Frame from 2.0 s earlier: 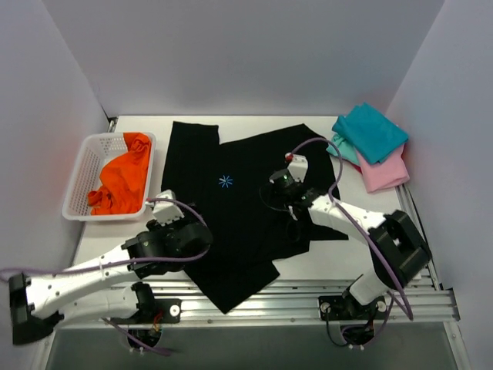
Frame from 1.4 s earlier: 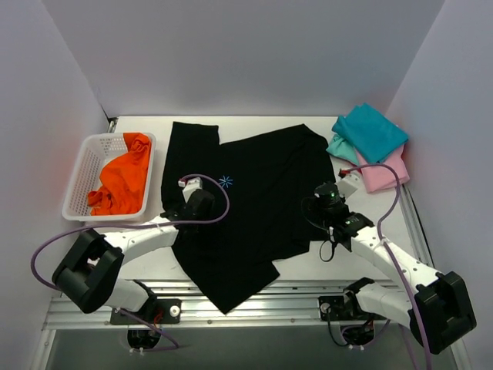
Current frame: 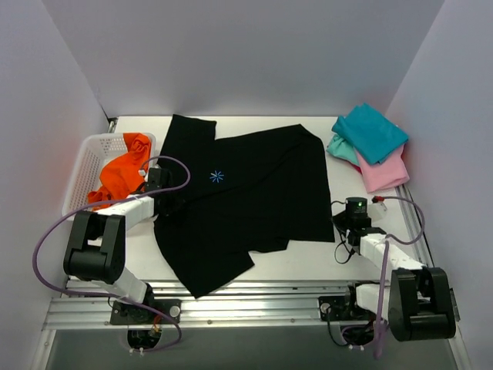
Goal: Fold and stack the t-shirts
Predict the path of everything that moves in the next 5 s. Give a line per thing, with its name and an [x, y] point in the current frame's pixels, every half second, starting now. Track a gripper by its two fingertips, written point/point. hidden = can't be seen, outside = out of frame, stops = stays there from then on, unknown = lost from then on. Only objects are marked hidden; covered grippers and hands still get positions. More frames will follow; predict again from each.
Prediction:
black t-shirt with blue star: [235, 197] [235, 197] [235, 197] [242, 198] [250, 200] [249, 200] [249, 199] [248, 198] [245, 195] stops
left gripper: [167, 211]/[171, 210] [166, 212]/[173, 210] [165, 214]/[188, 201] [169, 213]/[185, 202] [173, 212]/[182, 202] [174, 207]/[192, 189] [178, 172]/[193, 160] [180, 146]/[194, 137] [179, 143]/[196, 132] [185, 174]/[199, 165] [190, 198]/[201, 191]
right gripper: [333, 220]/[338, 214] [330, 211]/[344, 200] [309, 211]/[315, 196] [325, 210]/[330, 200] [339, 205]/[346, 198] [317, 189]/[343, 169] [316, 188]/[341, 167] [316, 187]/[340, 166] [316, 192]/[338, 171] stops

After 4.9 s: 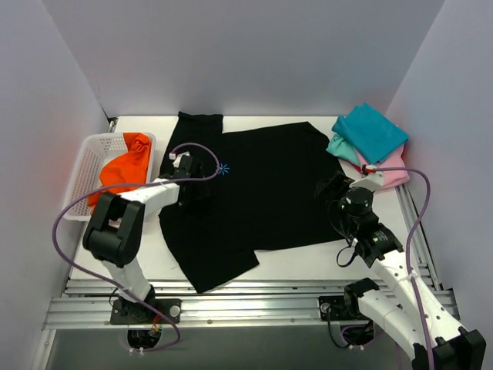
black t-shirt with blue star: [245, 195] [243, 187] [243, 187] [243, 187] [243, 187] [243, 187] [243, 187] [243, 186] [244, 186] stops
left gripper: [190, 201]/[202, 194] [193, 173]/[197, 170] [179, 176]/[195, 165] [172, 214]/[194, 204] [167, 258]/[190, 248] [169, 266]/[187, 256] [171, 264]/[189, 254] [181, 259]/[191, 254] [186, 255]/[191, 252] [175, 248]/[180, 246] [171, 243]/[176, 241]
right gripper: [316, 193]/[339, 173] [315, 193]/[337, 173] [316, 193]/[339, 173] [315, 200]/[337, 177] [314, 208]/[334, 183] [309, 207]/[328, 182] [307, 206]/[326, 181] [307, 206]/[326, 181] [307, 209]/[324, 185] [311, 229]/[315, 214] [340, 242]/[346, 230]

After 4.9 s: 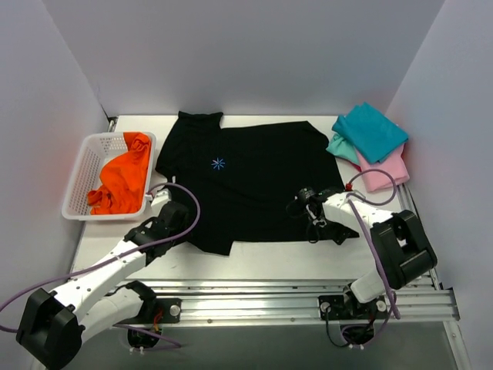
black t-shirt with blue star: [247, 184] [247, 184] [247, 184] [247, 183] [248, 181] [248, 178] [245, 172] [244, 168] stops
left gripper: [171, 243]/[176, 240] [172, 244]/[177, 241] [173, 244]/[177, 242] [173, 241]/[177, 239] [173, 234]/[178, 231] [172, 220]/[177, 218] [170, 195]/[174, 193] [170, 167]/[187, 157] [168, 169]/[191, 155] [167, 220]/[193, 205] [168, 225]/[192, 207]
right gripper: [339, 242]/[344, 229] [349, 246]/[357, 238] [352, 237]/[359, 232] [348, 220]/[351, 216] [350, 220]/[353, 216] [352, 214]/[355, 210] [346, 189]/[349, 186] [333, 174]/[342, 167] [332, 165]/[349, 151] [324, 189]/[345, 170] [324, 194]/[338, 179]

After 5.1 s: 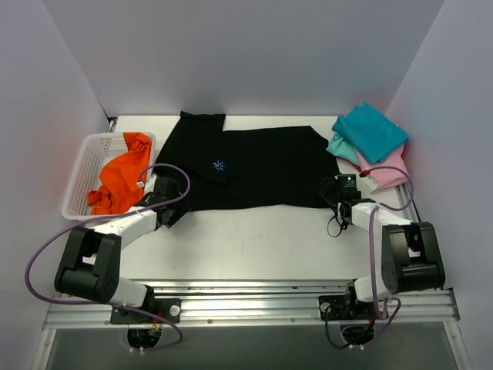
black t-shirt with blue star: [244, 167] [243, 167] [246, 175] [245, 190] [246, 205] stops
left gripper: [168, 227]/[191, 208] [169, 211]/[175, 207] [167, 220]/[173, 216] [160, 234]/[166, 230] [163, 243]/[175, 235] [168, 227]/[194, 212] [179, 209]/[201, 195] [181, 205]/[203, 192] [205, 206]/[228, 199] [208, 218]/[231, 214] [205, 223]/[227, 219]
right gripper: [324, 195]/[336, 182] [330, 193]/[334, 189] [334, 203]/[338, 199] [346, 213]/[349, 209] [348, 212]/[357, 204] [339, 195]/[363, 178] [336, 190]/[357, 173] [334, 190]/[355, 174] stops

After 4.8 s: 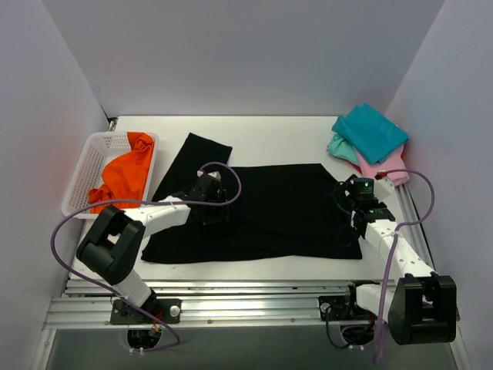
left gripper: [205, 224]/[228, 220] [206, 222]/[225, 217] [195, 224]/[211, 220] [212, 220]/[225, 213] [207, 220]/[220, 213] [198, 223]/[211, 217] [193, 224]/[202, 220] [193, 223]/[199, 220] [193, 223]/[199, 220] [190, 213]/[205, 206] [190, 169]/[206, 161]
right gripper: [333, 191]/[353, 175] [332, 191]/[352, 175] [331, 192]/[351, 176] [330, 192]/[350, 175] [330, 192]/[349, 175] [329, 192]/[348, 175] [328, 192]/[347, 175] [328, 192]/[346, 176] [328, 192]/[346, 176] [328, 192]/[346, 176] [322, 195]/[342, 175]

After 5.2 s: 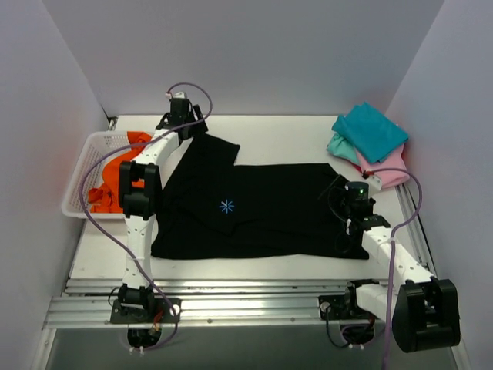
left gripper: [190, 138]/[206, 129] [192, 142]/[208, 135] [194, 148]/[203, 143] [193, 152]/[199, 150] stops
right gripper: [318, 198]/[339, 175] [317, 199]/[337, 176] [318, 192]/[336, 171] [321, 179]/[333, 163] [315, 166]/[325, 154] [319, 161]/[327, 154] [328, 161]/[333, 157] [335, 162]/[339, 158] stops

